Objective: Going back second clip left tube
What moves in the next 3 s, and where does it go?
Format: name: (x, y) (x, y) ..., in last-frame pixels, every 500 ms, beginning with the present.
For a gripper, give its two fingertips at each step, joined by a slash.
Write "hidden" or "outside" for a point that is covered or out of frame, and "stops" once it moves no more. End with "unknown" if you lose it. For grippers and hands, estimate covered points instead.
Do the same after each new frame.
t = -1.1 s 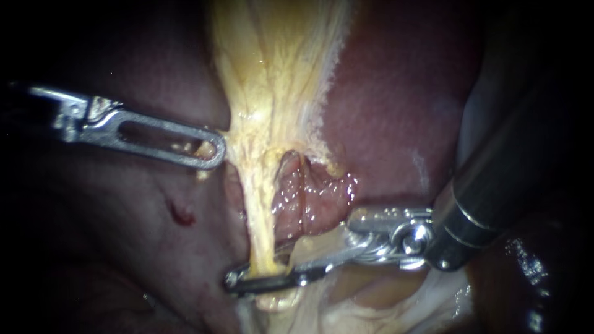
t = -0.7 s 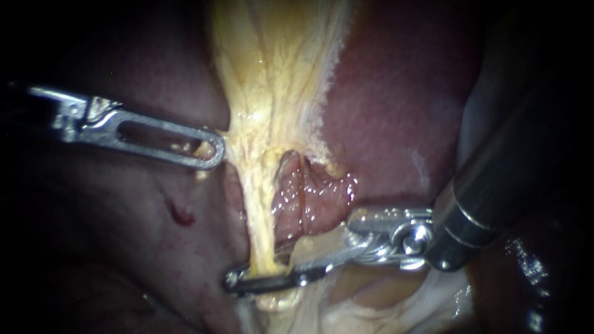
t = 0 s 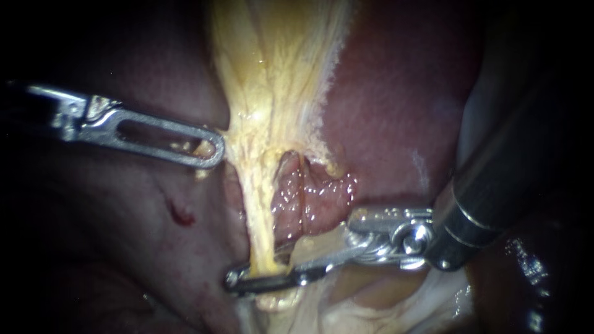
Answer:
white surgical clip: (263, 274) (259, 261) (261, 252) (262, 243) (263, 238) (265, 238) (271, 235)
white surgical clip: hidden (265, 271) (265, 262) (266, 254) (266, 250) (268, 249) (273, 249)
yellow gallbladder with duct: (274, 100) (275, 94) (275, 93) (275, 92) (275, 92) (277, 90) (283, 86)
left gripper: (224, 149)/(222, 154) (224, 146)/(222, 150) (223, 146)/(221, 150) (223, 146)/(221, 150) (223, 146)/(221, 150) (234, 147)/(232, 152) (264, 150)/(262, 156)
right gripper: (229, 274)/(226, 287) (242, 244)/(240, 287) (272, 215)/(270, 265) (302, 187)/(301, 242) (344, 165)/(348, 225) (357, 161)/(361, 223) (361, 162)/(365, 225)

